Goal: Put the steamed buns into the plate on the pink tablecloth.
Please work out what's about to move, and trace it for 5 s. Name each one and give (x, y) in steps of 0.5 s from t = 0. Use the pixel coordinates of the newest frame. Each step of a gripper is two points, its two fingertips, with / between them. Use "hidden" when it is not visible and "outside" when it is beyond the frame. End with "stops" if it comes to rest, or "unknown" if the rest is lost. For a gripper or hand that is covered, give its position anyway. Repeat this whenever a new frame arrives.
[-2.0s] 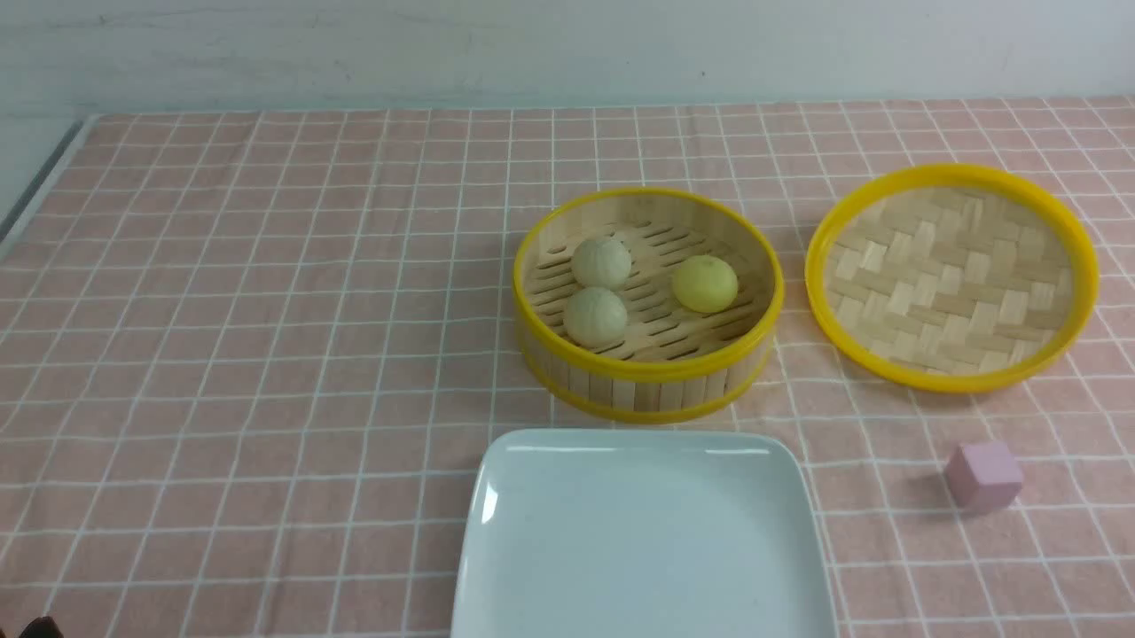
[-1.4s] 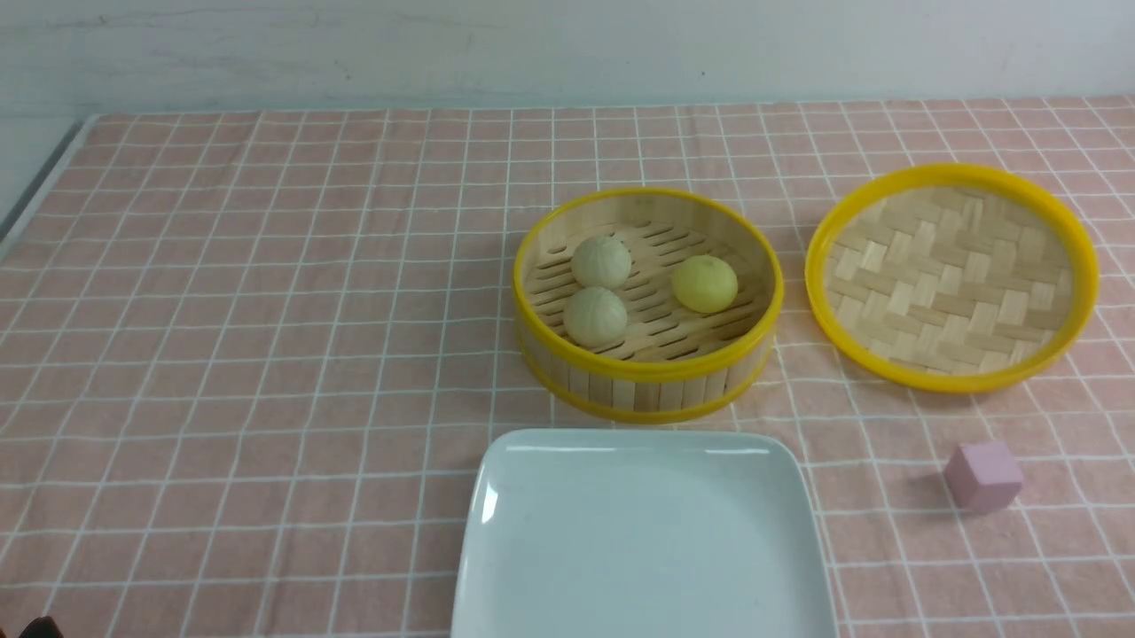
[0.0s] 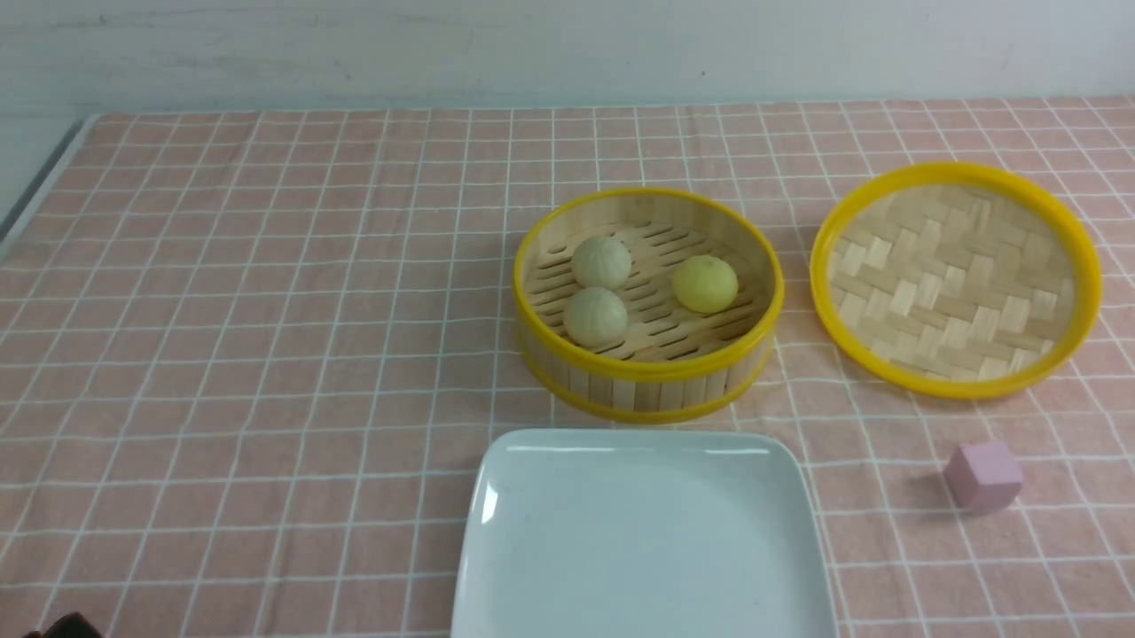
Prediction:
yellow steamed bun: (706, 284) (706, 284) (706, 284) (706, 284) (706, 285) (706, 287) (731, 239) (763, 473) (720, 535) stops
robot's left gripper: outside outside/(142, 630) (63, 533)/(64, 532) (180, 625)/(180, 625) (204, 603)/(206, 602) (203, 599)/(208, 597) (203, 599)/(208, 596) (202, 597)/(209, 594) (195, 588)/(203, 584) (179, 496)/(185, 494) (400, 419)/(400, 419)
robot's right gripper: outside outside outside (875, 454)/(879, 456) (678, 290)/(706, 285) (692, 283)/(720, 276) (733, 223)/(735, 223) (758, 439)/(761, 438) (681, 530)/(725, 504) (1028, 366)/(1035, 361) outside

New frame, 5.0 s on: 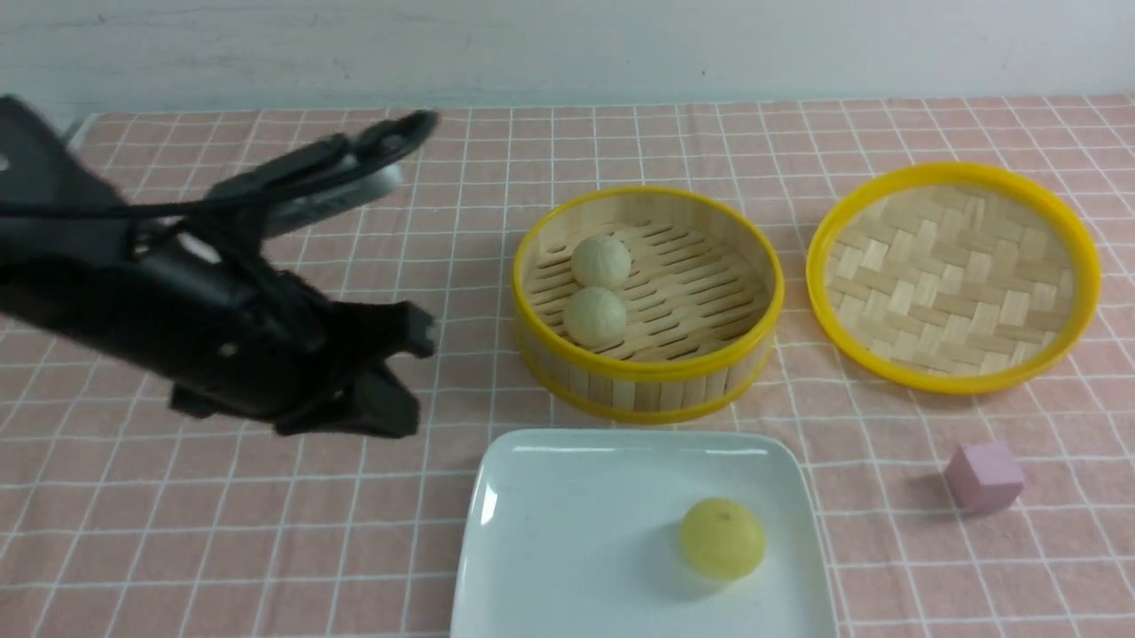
white steamed bun: (596, 317) (596, 317) (592, 319) (514, 320) (566, 480) (589, 530) stops
white steamed bun: (601, 262) hidden hidden (601, 262) (601, 262) (603, 262) (605, 261) (607, 260) (555, 174) (468, 129) (552, 551)
robot's left gripper: (400, 419)/(400, 419) (584, 289)/(621, 293) (596, 316)/(603, 317) (508, 215)/(512, 215) (576, 494)/(585, 495) (583, 331)/(635, 331) (577, 220)/(620, 208) (572, 263)/(608, 245) (604, 209)/(607, 207) (477, 95)/(482, 94) (566, 540)/(570, 540)
robot's right gripper: outside outside outside outside outside outside outside outside outside stops

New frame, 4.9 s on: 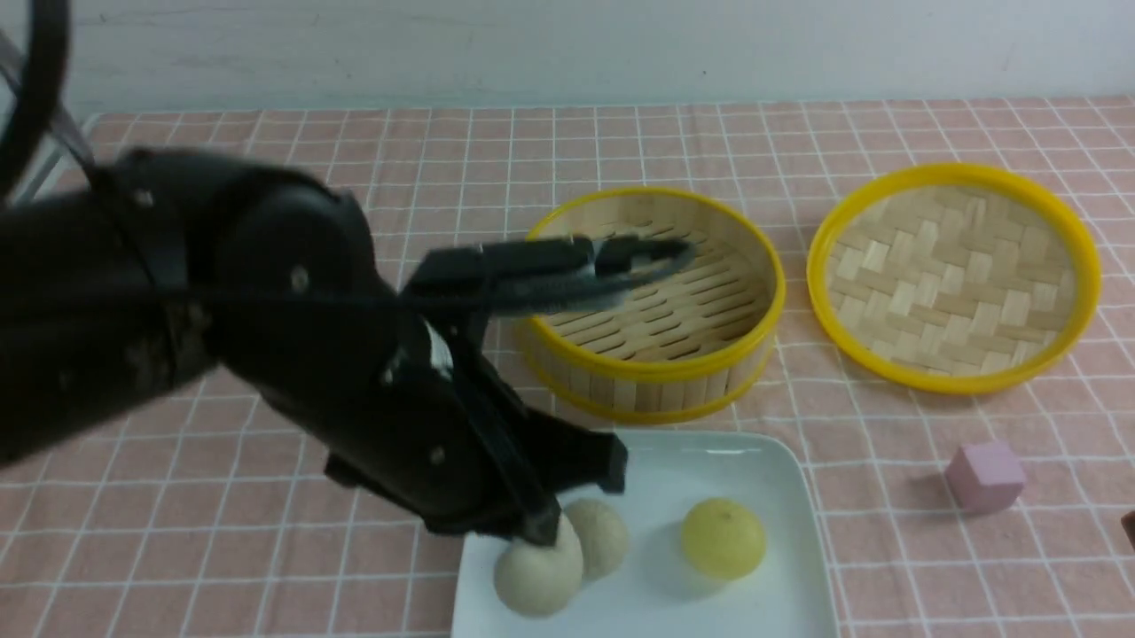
white steamed bun: (537, 569) (612, 480) (634, 469) (622, 480) (608, 471) stops
robot's left gripper: (540, 518)/(544, 518) (632, 405)/(636, 404) (624, 452)/(635, 449) (600, 467)/(657, 456) (589, 410)/(636, 414) (566, 423)/(566, 423) (563, 427)/(564, 427) (561, 431)/(563, 431) (489, 371)/(491, 371) (221, 423)/(223, 424) (250, 377)/(254, 379)
robot's right gripper: (1133, 531)/outside (1132, 532)/outside (1130, 534)/outside outside outside (1129, 480)/(1129, 480) (1130, 477)/(1131, 476) outside outside stops

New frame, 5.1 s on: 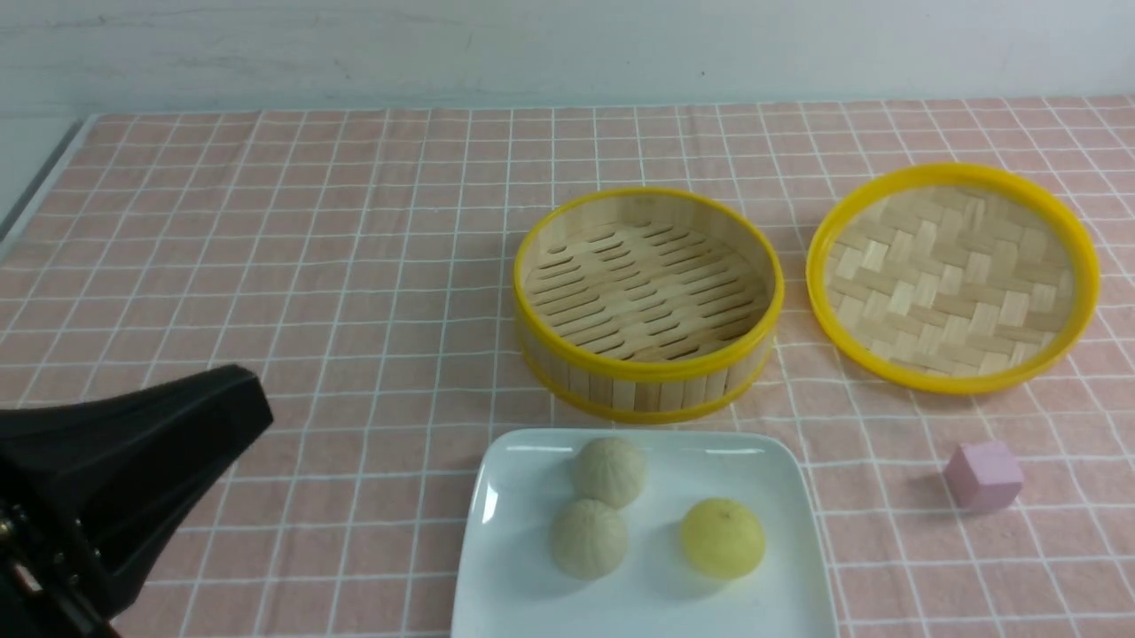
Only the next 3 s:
robot's left gripper: (254, 390)/(258, 392) (197, 442)/(204, 446) outside outside outside stops

